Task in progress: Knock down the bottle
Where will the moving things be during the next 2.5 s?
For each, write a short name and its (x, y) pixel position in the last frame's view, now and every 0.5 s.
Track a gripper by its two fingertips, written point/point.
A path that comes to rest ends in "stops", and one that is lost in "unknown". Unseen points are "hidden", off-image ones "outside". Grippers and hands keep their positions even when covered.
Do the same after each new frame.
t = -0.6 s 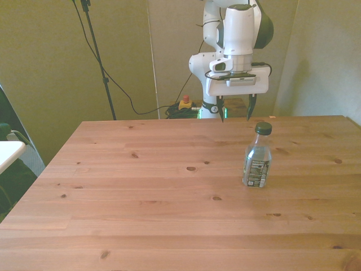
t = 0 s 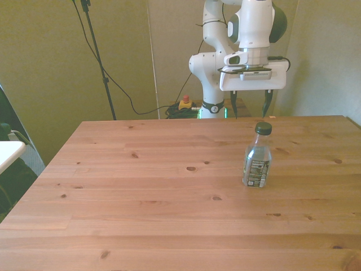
clear plastic bottle with green cap: (258, 158) (258, 158) (258, 158) (258, 158) (259, 165) (261, 173)
gripper: (237, 116)/(262, 115) (242, 118)/(269, 119) (250, 126)/(278, 128) (255, 126)/(268, 127) (259, 133)/(263, 133) (260, 151)/(260, 151)

